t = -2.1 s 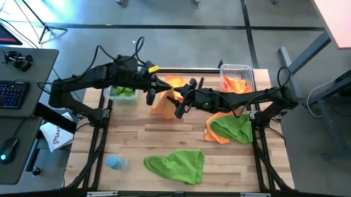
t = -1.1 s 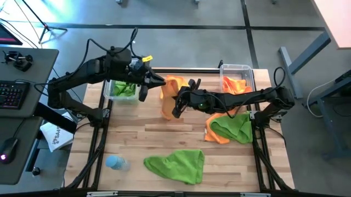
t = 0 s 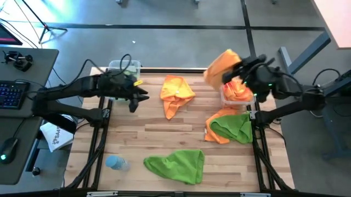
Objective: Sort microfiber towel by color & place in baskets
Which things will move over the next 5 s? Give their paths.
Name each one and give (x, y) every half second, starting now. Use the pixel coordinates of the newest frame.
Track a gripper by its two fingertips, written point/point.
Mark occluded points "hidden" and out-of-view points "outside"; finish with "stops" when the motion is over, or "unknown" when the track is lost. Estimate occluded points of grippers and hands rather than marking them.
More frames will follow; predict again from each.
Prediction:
orange microfiber towel: (221, 68) (231, 76) (239, 82) (239, 85) (239, 88) (238, 90) (236, 92) stops
robot's right gripper: (229, 55)/(229, 55) (247, 55)/(247, 55) (245, 72)/(245, 72) (241, 75)/(241, 75) (237, 79)/(237, 79) (238, 87)/(238, 87) (232, 91)/(232, 91) (231, 92)/(231, 92) (235, 88)/(237, 84) (244, 76)/(249, 71) (236, 80)/(237, 79)

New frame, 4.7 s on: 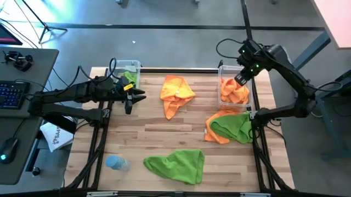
green microfiber towel: (178, 166) (178, 166) (178, 166) (178, 166) (178, 166) (178, 166) (178, 166) (180, 165) (169, 148) (153, 114) (136, 94)
robot's left gripper: (145, 93)/(146, 97) (145, 93)/(146, 97) (155, 104)/(155, 109) (172, 118)/(173, 123) (174, 138)/(174, 143) (154, 153)/(152, 157) (158, 154)/(158, 158) (158, 162)/(157, 162) (159, 139)/(159, 139) (147, 102)/(147, 102) (120, 71)/(120, 71)
robot's right gripper: (244, 76)/(246, 74) (225, 88)/(225, 88) (219, 110)/(219, 110) (225, 114)/(225, 114) (225, 115)/(225, 115) (226, 115)/(226, 115) (225, 113)/(225, 113) (225, 112)/(225, 112) (223, 113)/(223, 113) (220, 112)/(220, 112) (218, 113)/(218, 113)

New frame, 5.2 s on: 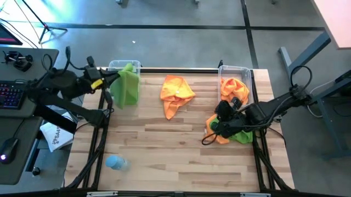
green microfiber towel: (125, 89) (127, 74) (129, 72) (122, 73) (112, 70) (108, 68) (99, 73) (113, 73) (120, 76) (122, 79) (124, 82)
robot's left gripper: (122, 72)/(122, 72) (114, 54)/(114, 54) (121, 53)/(121, 53) (102, 51)/(102, 51) (75, 44)/(75, 44) (67, 43)/(67, 43) (77, 41)/(77, 41) (105, 42)/(105, 42) (108, 56)/(108, 56) (107, 57)/(107, 57) (128, 82)/(128, 82)
robot's right gripper: (215, 112)/(215, 112) (207, 100)/(207, 100) (204, 97)/(204, 97) stops

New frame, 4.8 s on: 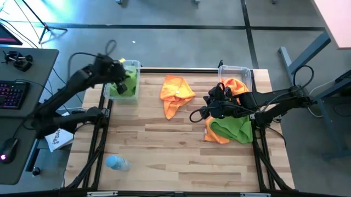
robot's left gripper: (127, 75)/(127, 75) (126, 81)/(126, 81) (128, 84)/(128, 84) (127, 83)/(129, 85) (121, 74)/(123, 77) (129, 74)/(131, 77) (144, 87)/(144, 87) (151, 102)/(151, 102) (153, 107)/(153, 107) stops
robot's right gripper: (204, 98)/(204, 98) (204, 97)/(204, 97) (204, 97)/(204, 97) (204, 96)/(204, 96) (205, 94)/(205, 94) (203, 95)/(203, 95) (208, 109)/(208, 109) (216, 114)/(216, 114) (221, 126)/(221, 126) (225, 130)/(225, 130) (233, 132)/(236, 130)

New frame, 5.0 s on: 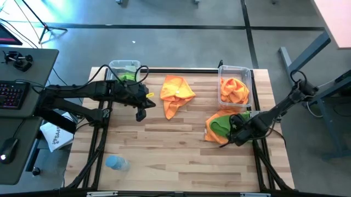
green microfiber towel: (232, 127) (231, 127) (230, 127) (229, 128) (222, 124) (198, 113) (176, 108) (177, 111) (179, 107) (174, 102) (154, 88)
robot's left gripper: (155, 105)/(155, 105) (158, 107)/(158, 107) (158, 107)/(158, 107) (158, 109)/(158, 109) (162, 106)/(162, 106) (171, 96)/(171, 97) (172, 91)/(172, 96) (171, 87)/(172, 94) (178, 94)/(178, 101) (171, 93)/(171, 93) (149, 73)/(149, 73)
robot's right gripper: (233, 132)/(236, 130) (235, 135)/(240, 132) (230, 137)/(232, 136) (234, 136)/(234, 136) (224, 109)/(224, 109) (202, 89)/(202, 89) (178, 92)/(178, 92) (171, 93)/(171, 93) (168, 89)/(168, 89) (171, 90)/(171, 90) (183, 93)/(183, 93)

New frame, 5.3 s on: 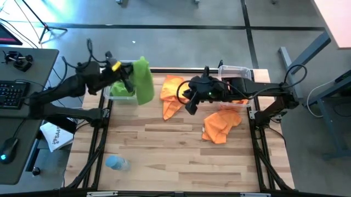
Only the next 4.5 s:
green microfiber towel: (141, 79) (131, 69) (120, 58) (125, 77) (124, 83) stops
robot's left gripper: (137, 61)/(137, 61) (122, 47)/(122, 47) (111, 42)/(111, 42) (123, 64)/(123, 64) (123, 76)/(123, 76) (124, 83)/(124, 83) (127, 82)/(127, 82) (127, 82)/(129, 84) (125, 78)/(127, 80) (127, 77)/(129, 79)
robot's right gripper: (183, 95)/(184, 93) (183, 94)/(187, 89) (186, 90)/(191, 86) (190, 91)/(194, 87) (194, 92)/(198, 89) (195, 93)/(198, 89) (195, 93)/(198, 89) (195, 93)/(198, 89) (195, 92)/(199, 88) (195, 89)/(199, 85)

